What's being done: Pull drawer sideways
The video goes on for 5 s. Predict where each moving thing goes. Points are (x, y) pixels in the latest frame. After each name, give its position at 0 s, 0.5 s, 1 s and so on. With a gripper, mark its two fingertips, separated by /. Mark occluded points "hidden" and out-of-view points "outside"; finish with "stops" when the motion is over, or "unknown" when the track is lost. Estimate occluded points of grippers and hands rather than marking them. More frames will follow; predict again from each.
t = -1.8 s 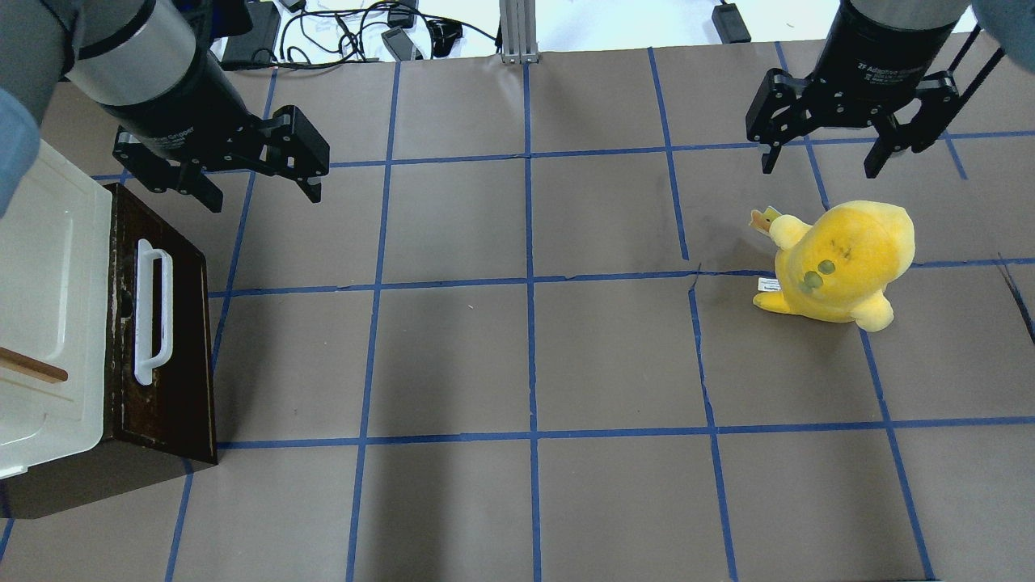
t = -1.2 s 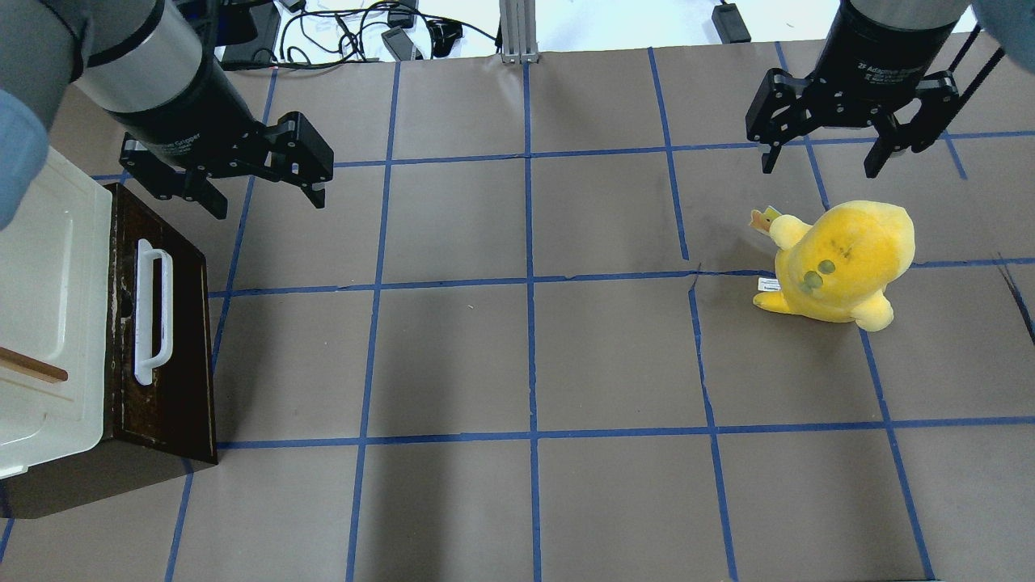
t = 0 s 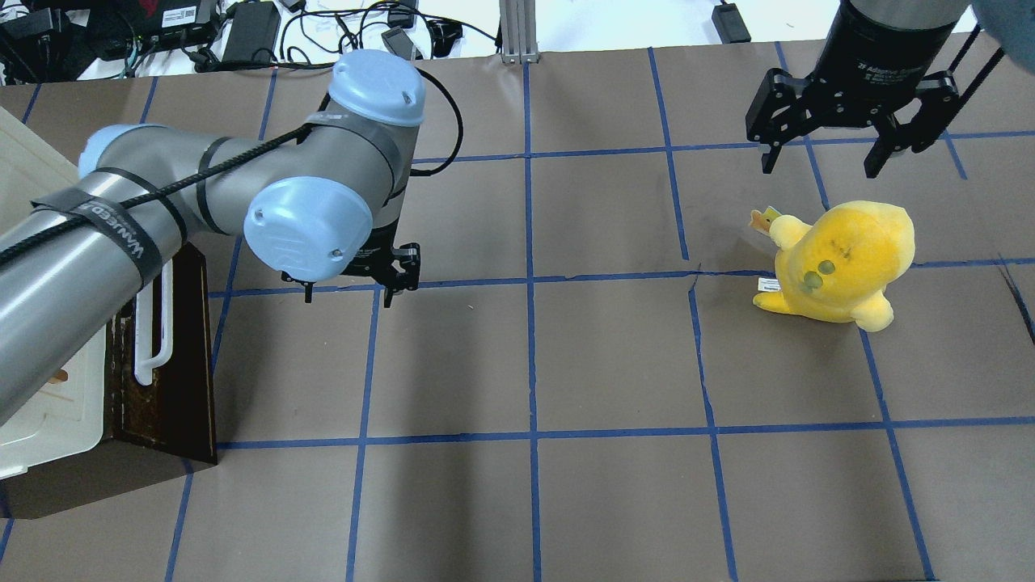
dark wooden drawer with white handle: (94, 320) (94, 320) (94, 320) (94, 320) (94, 320) (94, 320) (94, 320) (94, 320) (101, 319) (111, 317) (122, 316)
robot's left gripper: (314, 297)/(385, 300) (269, 303)/(330, 328) (195, 276)/(244, 322) (153, 278)/(203, 326) (154, 282)/(202, 330) (146, 288)/(190, 331) (150, 301)/(175, 324) (153, 304)/(169, 318) (159, 303)/(174, 317) (173, 298)/(187, 312) (189, 285)/(202, 300)

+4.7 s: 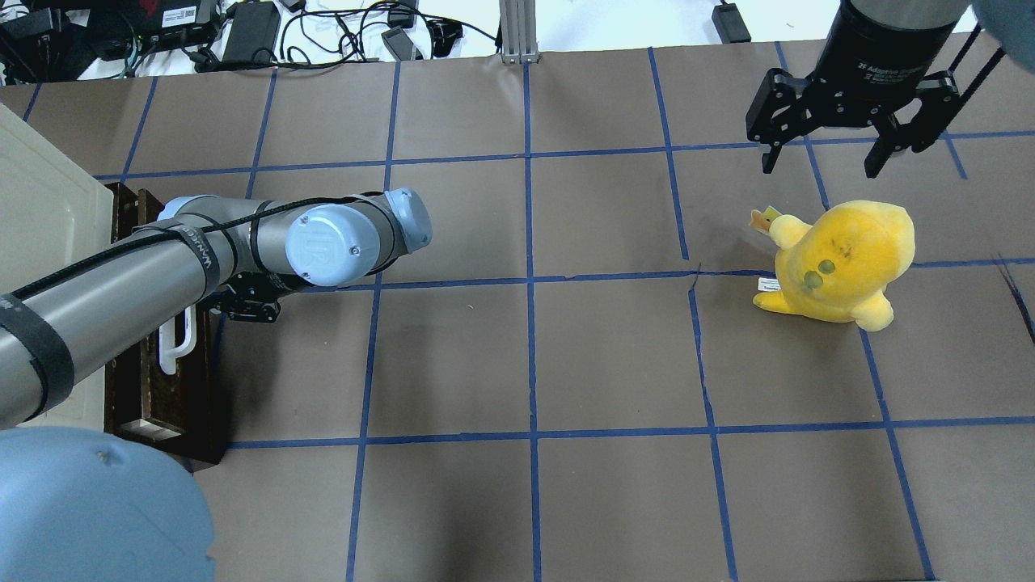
dark wooden drawer with white handle: (115, 317) (127, 315) (141, 314) (152, 313) (161, 313) (169, 312) (174, 312) stops
robot's left gripper: (181, 293)/(194, 307) (194, 283)/(207, 299) (207, 284)/(219, 299) (220, 281)/(232, 297) (226, 280)/(238, 295) (238, 280)/(249, 295) (249, 283)/(259, 297) (248, 272)/(267, 298) (236, 272)/(291, 314) (242, 305)/(320, 325) (252, 275)/(346, 263)

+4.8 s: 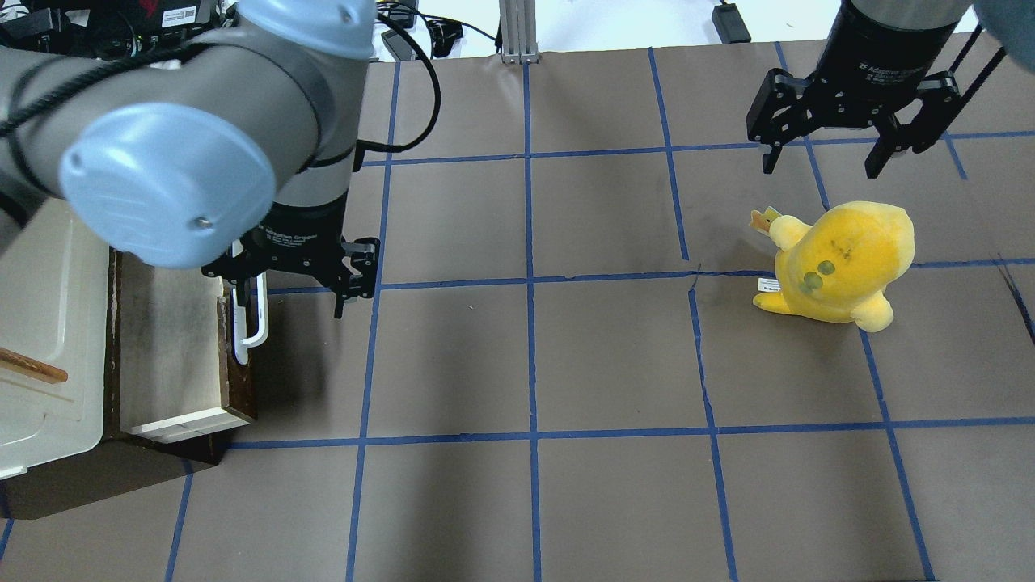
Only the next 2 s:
robot's left gripper: (257, 290)/(347, 288) (226, 231)/(318, 214) (230, 187)/(317, 172) stops

